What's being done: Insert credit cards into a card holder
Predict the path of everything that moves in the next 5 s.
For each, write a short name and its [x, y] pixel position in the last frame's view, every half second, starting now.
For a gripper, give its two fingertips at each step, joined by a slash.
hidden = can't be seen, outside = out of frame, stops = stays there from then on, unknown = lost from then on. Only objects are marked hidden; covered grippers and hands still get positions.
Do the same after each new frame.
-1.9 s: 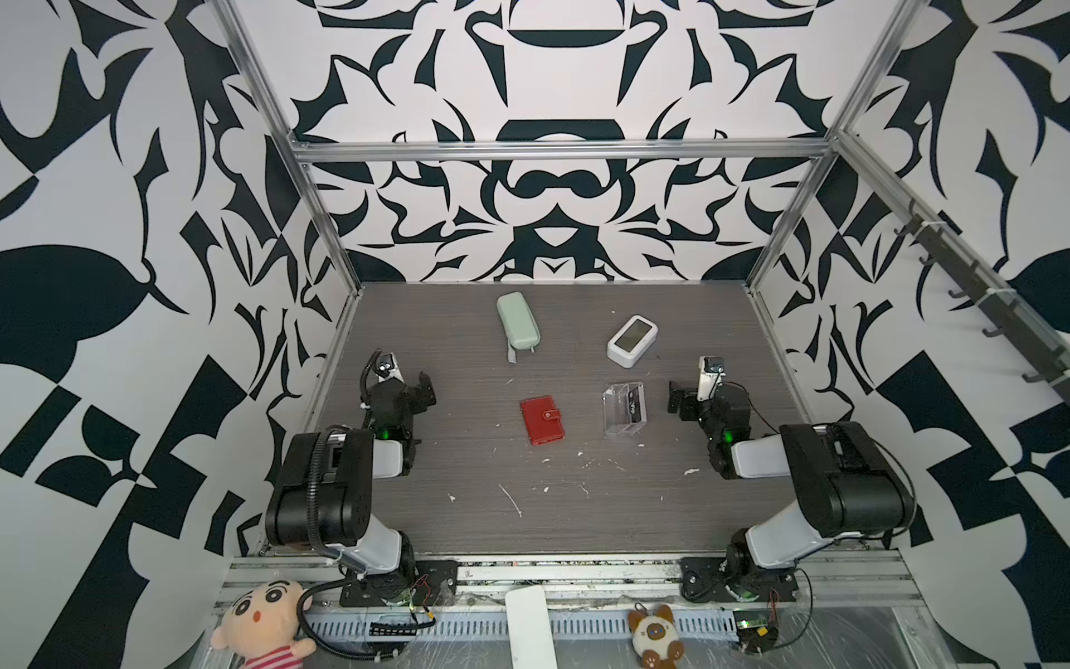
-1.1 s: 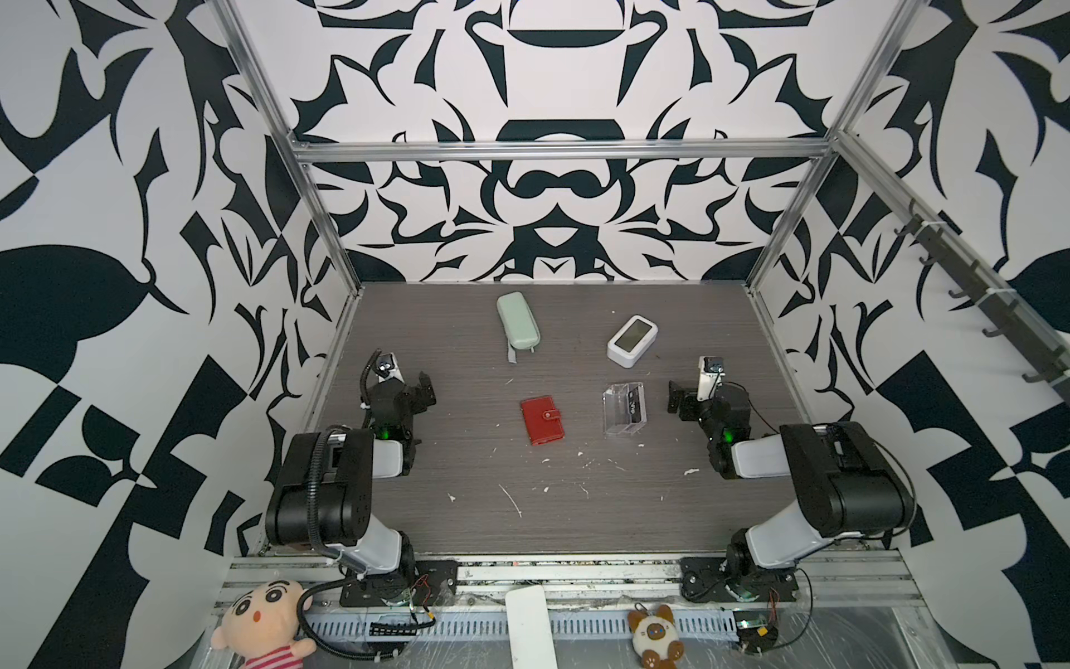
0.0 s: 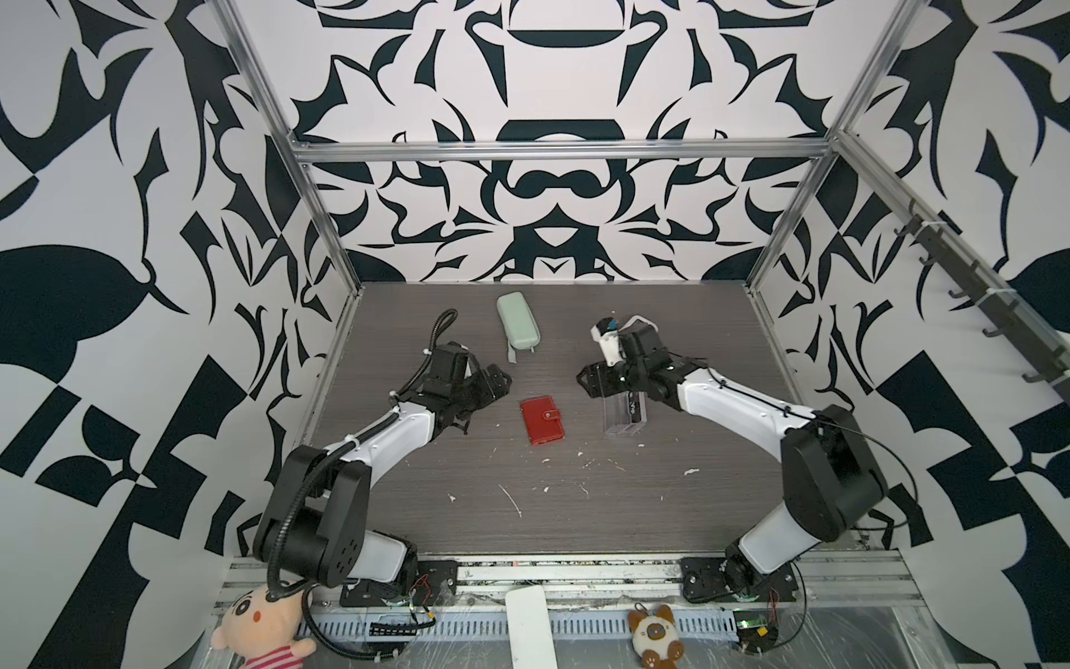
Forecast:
robot's left gripper: [481, 397]/[509, 379] [511, 416]/[529, 403] [521, 419]/[534, 409] [526, 418]/[532, 413] [529, 415]/[530, 414] [527, 413]/[529, 412] [521, 408]/[534, 401] [527, 407]/[546, 399] [526, 404]/[548, 396] [525, 406]/[544, 399] [519, 406]/[533, 401]
robot's right gripper: [578, 378]/[603, 372] [548, 414]/[563, 409] [542, 419]/[555, 413] [544, 419]/[555, 413] [551, 413]/[551, 413] [559, 409]/[560, 409] [561, 408]/[561, 408] [552, 398]/[553, 398] [548, 395]/[549, 395] [547, 394]/[547, 394] [555, 398]/[556, 398]

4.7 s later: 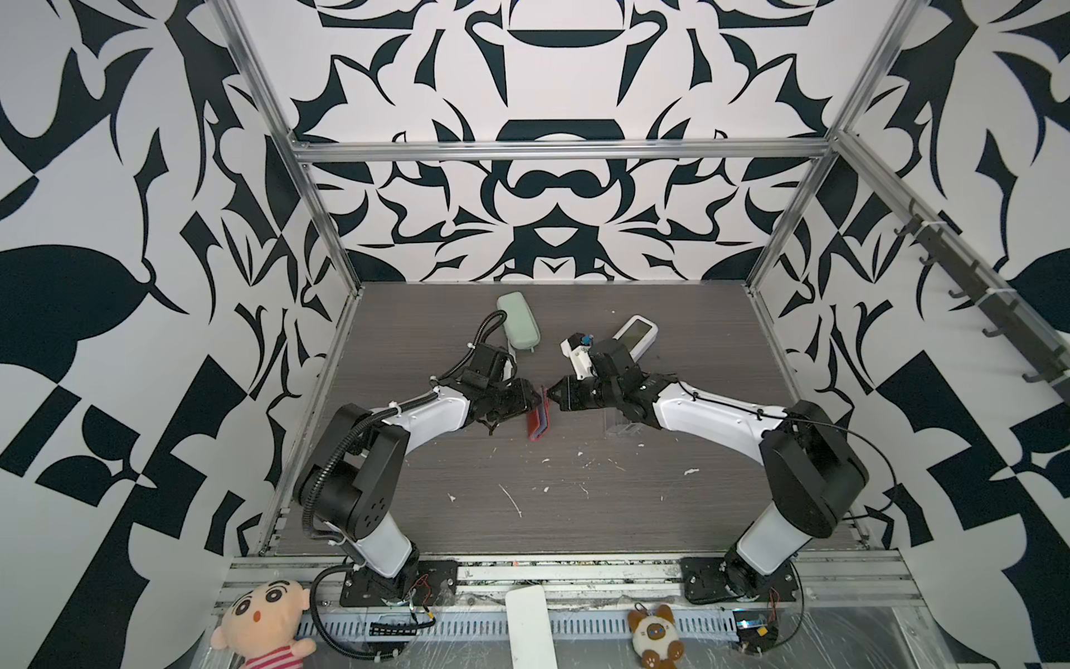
robot's left gripper: [524, 407]/[541, 401] [515, 402]/[529, 397] [499, 416]/[510, 413] [488, 423]/[500, 420] [470, 422]/[495, 416] [487, 397]/[512, 395] [517, 412]/[535, 408] [523, 419]/[538, 414] [526, 420]/[539, 416] [531, 418]/[534, 417] [528, 413]/[529, 412]
robot's right gripper: [548, 394]/[548, 394] [560, 400]/[561, 400] [563, 399]/[563, 399] [566, 409]/[567, 408] [566, 409]/[566, 409] [563, 412]/[564, 412] [558, 415]/[559, 415] [555, 419]/[556, 418] [553, 418]/[554, 418] [553, 417]/[554, 417] [553, 407]/[560, 406]

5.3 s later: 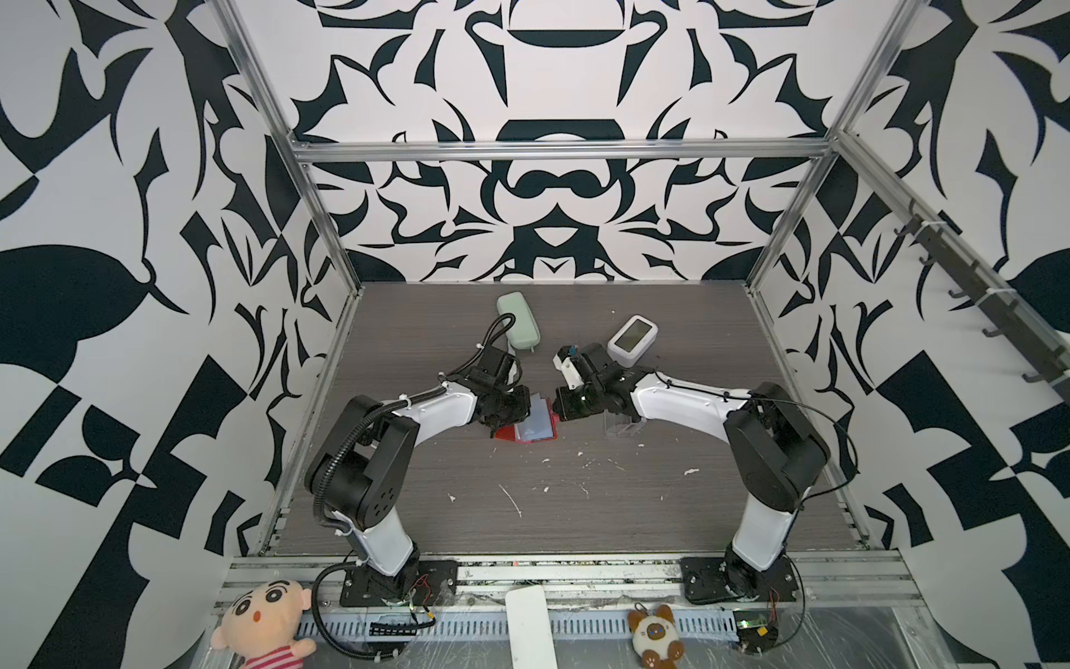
robot's left gripper: [528, 413]/[528, 413] [528, 413]/[528, 412] [514, 407]/[527, 404] [505, 396]/[515, 394] [502, 417]/[509, 415] [496, 423]/[503, 422] [513, 383]/[528, 380] [571, 383]/[590, 382] [595, 398]/[614, 396] [598, 409]/[616, 406] [600, 410]/[615, 406]
robot's right gripper: [552, 409]/[555, 409] [546, 422]/[546, 422] [532, 419]/[537, 419] [519, 427]/[527, 426] [516, 427]/[525, 426] [518, 423]/[528, 422] [546, 391]/[557, 389] [625, 382]/[638, 381] [636, 396]/[651, 397] [632, 400]/[647, 401] [630, 406]/[645, 407]

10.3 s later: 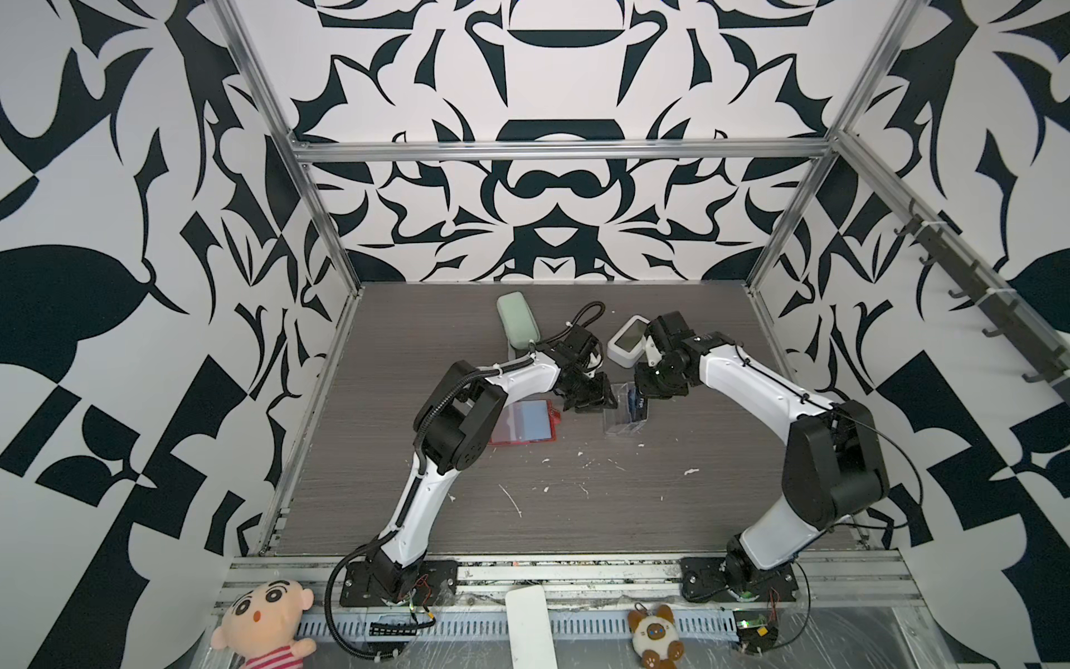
black credit card: [640, 401] [642, 396] [614, 395] [578, 397] [550, 407] [536, 415] stops
robot's left gripper: [600, 409]/[614, 406] [597, 409]/[616, 405] [580, 392]/[601, 390] [498, 408]/[518, 402] [478, 424]/[495, 416] [485, 426]/[495, 421] stops
robot's right gripper: [643, 392]/[645, 392] [642, 385]/[643, 385] [626, 375]/[626, 375] [576, 386]/[576, 386] [542, 399]/[542, 399] [535, 404]/[535, 404] [530, 405]/[530, 405] [528, 410]/[528, 410] [525, 409]/[525, 409] [532, 403]/[532, 403] [532, 403]/[532, 403]

